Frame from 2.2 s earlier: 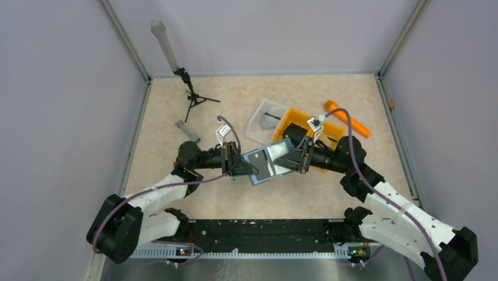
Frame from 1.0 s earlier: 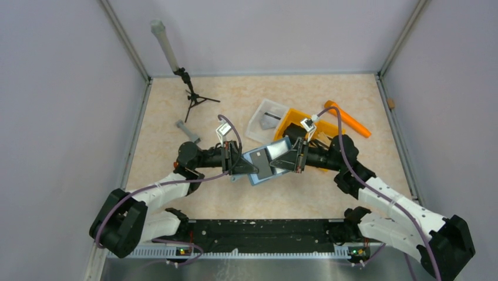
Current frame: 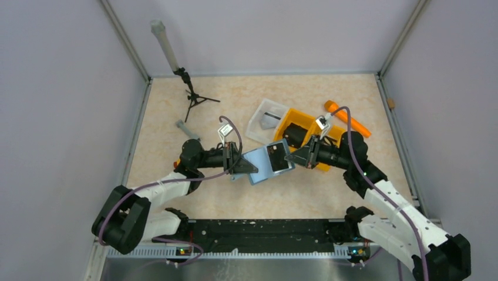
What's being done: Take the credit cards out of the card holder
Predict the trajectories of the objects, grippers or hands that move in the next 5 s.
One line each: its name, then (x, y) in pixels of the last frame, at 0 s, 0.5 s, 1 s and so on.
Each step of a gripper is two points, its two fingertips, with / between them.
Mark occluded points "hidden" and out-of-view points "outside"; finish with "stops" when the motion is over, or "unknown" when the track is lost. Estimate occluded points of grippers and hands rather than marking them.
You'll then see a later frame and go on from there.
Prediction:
blue card holder: (268, 162) (262, 165) (258, 165) (257, 165) (257, 164) (257, 164) (260, 159) (258, 159) (252, 161) stops
black credit card: (279, 157) (291, 141) (294, 136) stops
robot's left gripper: (258, 169)/(258, 169) (253, 171)/(254, 171) (251, 170)/(251, 170) (249, 170)/(249, 170) (249, 170)/(249, 169) (248, 169)/(249, 169) (251, 166)/(251, 166) (251, 165)/(251, 165) (253, 165)/(253, 165) (255, 164)/(254, 164) (249, 161)/(248, 163)
robot's right gripper: (285, 156)/(285, 156) (297, 141)/(297, 141) (303, 128)/(303, 128) (300, 121)/(300, 121) (300, 122)/(300, 122) (293, 126)/(300, 116) (291, 140)/(301, 133) (279, 152)/(283, 146) (267, 163)/(268, 157) (261, 166)/(261, 166) (265, 165)/(265, 165)

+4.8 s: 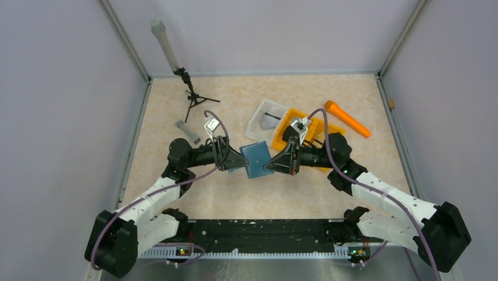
blue card holder: (256, 160) (252, 167) (248, 181) (242, 196) (241, 199) (241, 199) (248, 185) (259, 170) (266, 166) stops
robot's left gripper: (251, 161)/(251, 162) (248, 160)/(247, 164) (249, 161)/(249, 162) (248, 163)/(248, 164) (222, 157)/(227, 155) (206, 156)/(212, 152) (208, 157)/(214, 153) (207, 156)/(213, 153) (204, 156)/(211, 152) (196, 155)/(212, 146) (173, 142)/(193, 134)
robot's right gripper: (263, 165)/(263, 165) (261, 167)/(261, 167) (254, 176)/(256, 174) (253, 180)/(256, 176) (246, 199)/(252, 180) (237, 199)/(239, 185) (237, 193)/(237, 192) (259, 161)/(260, 160) (250, 178)/(255, 167) (282, 144)/(298, 136) (337, 123)/(361, 129)

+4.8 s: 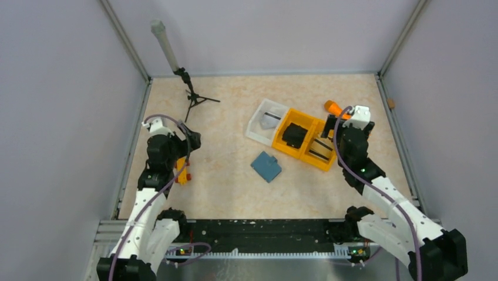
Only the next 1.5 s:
robot's left gripper: (180, 143)/(198, 134) (163, 141)/(183, 133) (164, 141)/(184, 136) (171, 137)/(191, 133)
robot's right gripper: (329, 122)/(354, 125) (353, 132)/(375, 141) (341, 135)/(363, 140) (340, 132)/(363, 138)

